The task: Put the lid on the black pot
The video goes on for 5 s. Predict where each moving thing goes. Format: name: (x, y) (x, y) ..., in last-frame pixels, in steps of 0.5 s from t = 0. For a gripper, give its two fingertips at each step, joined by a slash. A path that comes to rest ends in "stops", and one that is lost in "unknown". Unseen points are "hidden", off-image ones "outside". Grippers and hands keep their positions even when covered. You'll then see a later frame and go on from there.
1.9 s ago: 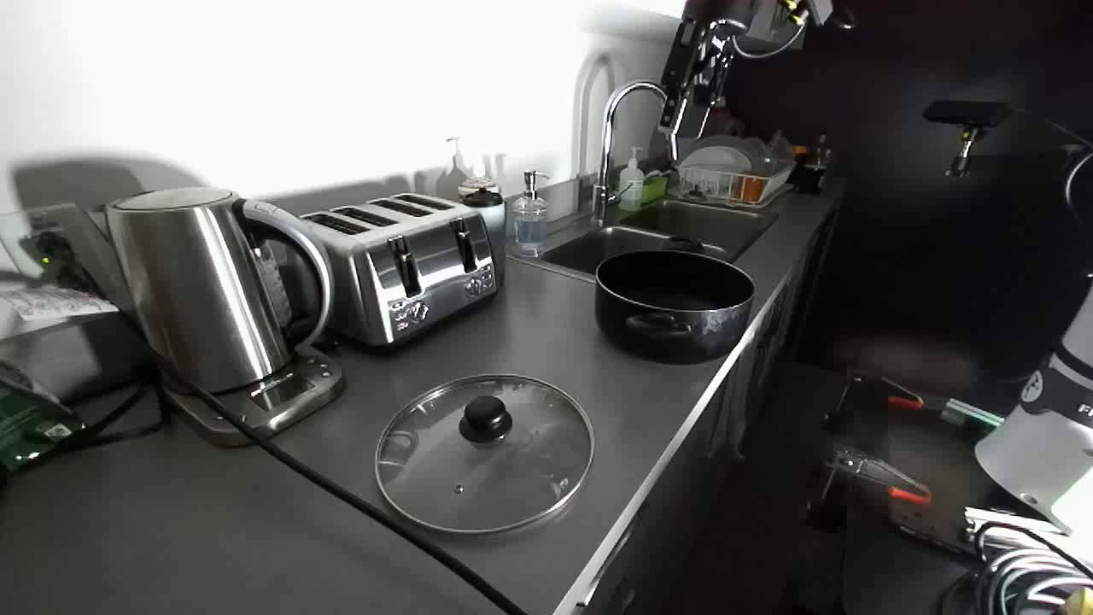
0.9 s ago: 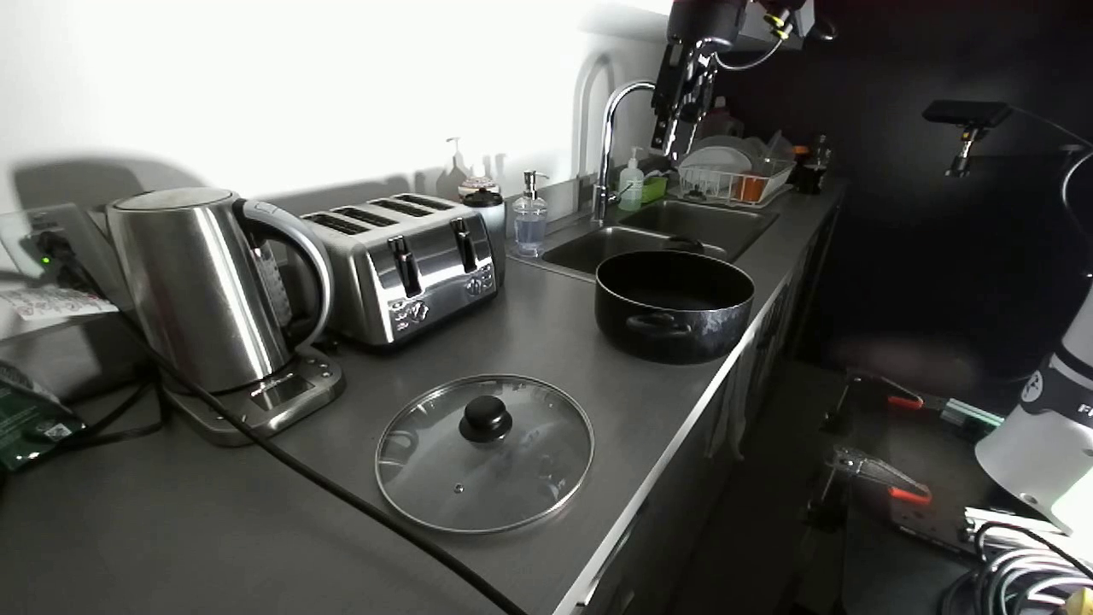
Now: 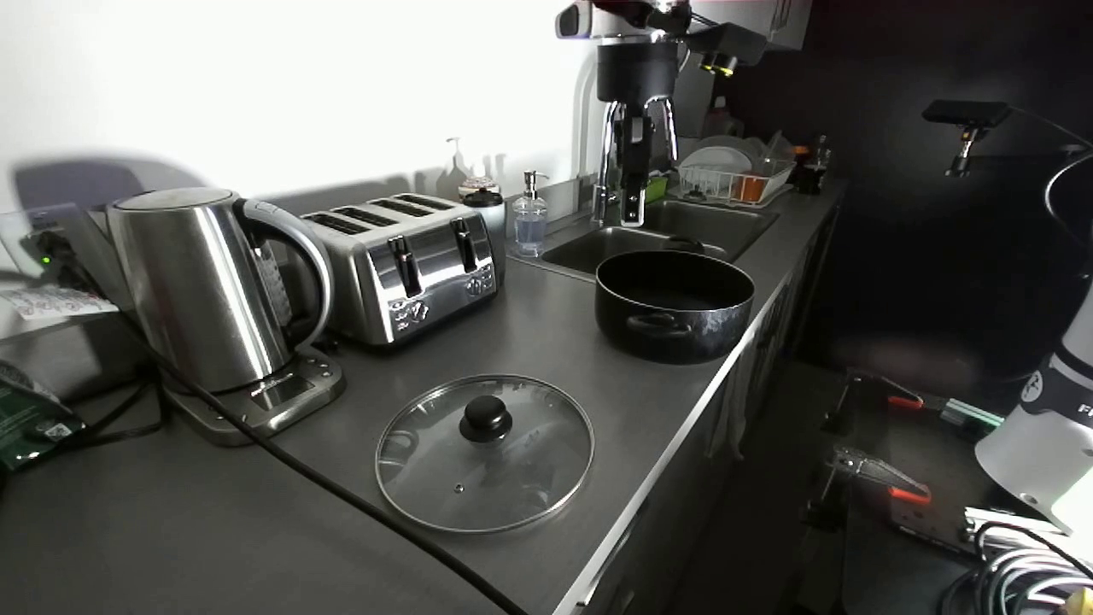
glass lid with black knob: (485, 451) (485, 451) (485, 451) (485, 451) (485, 451) (485, 451) (485, 451) (479, 447) (467, 443) (462, 416) (488, 355)
black robot gripper: (632, 226)/(632, 212) (626, 280)/(611, 258) (608, 333)/(587, 304) (581, 375)/(560, 341) (551, 407)/(532, 370) (523, 429)/(502, 392) (505, 432)/(487, 401) (492, 429)/(480, 407) (481, 422)/(470, 403) (482, 389)/(469, 371) (511, 327)/(496, 313)

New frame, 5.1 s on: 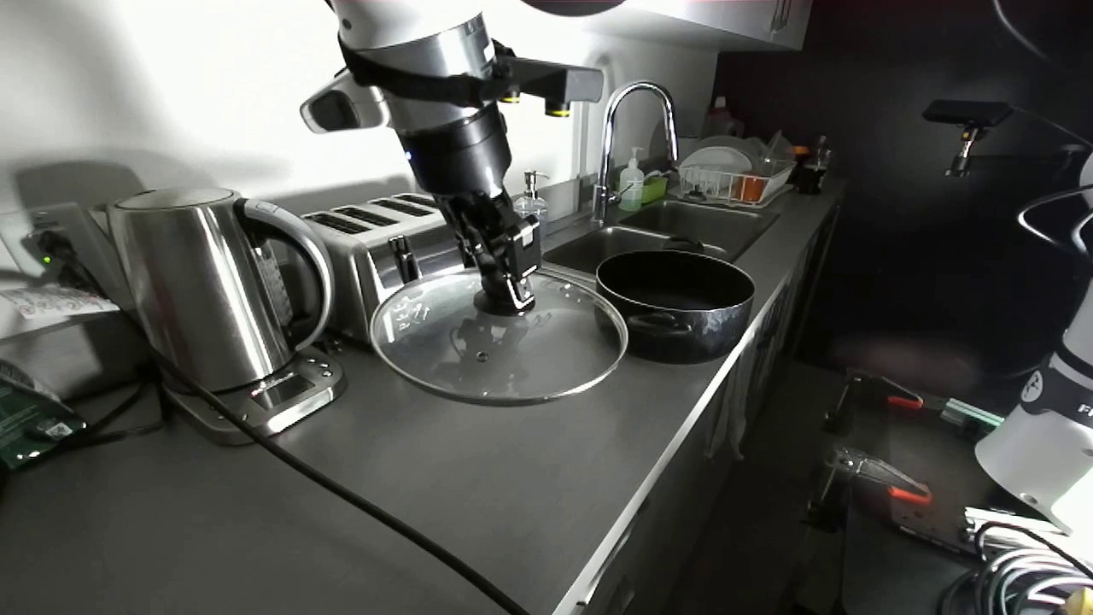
glass lid with black knob: (499, 337) (555, 272) (607, 232) (643, 219) (661, 226) (670, 241) (674, 252) (677, 261) (678, 267) (673, 272) (672, 274)
black robot gripper: (521, 309)/(506, 296) (574, 246)/(557, 236) (619, 205)/(604, 198) (651, 195)/(636, 189) (669, 205)/(654, 199) (679, 223)/(665, 216) (683, 236)/(669, 228) (687, 246)/(672, 238) (688, 251)/(673, 243) (684, 258)/(668, 249) (682, 260)/(666, 251)

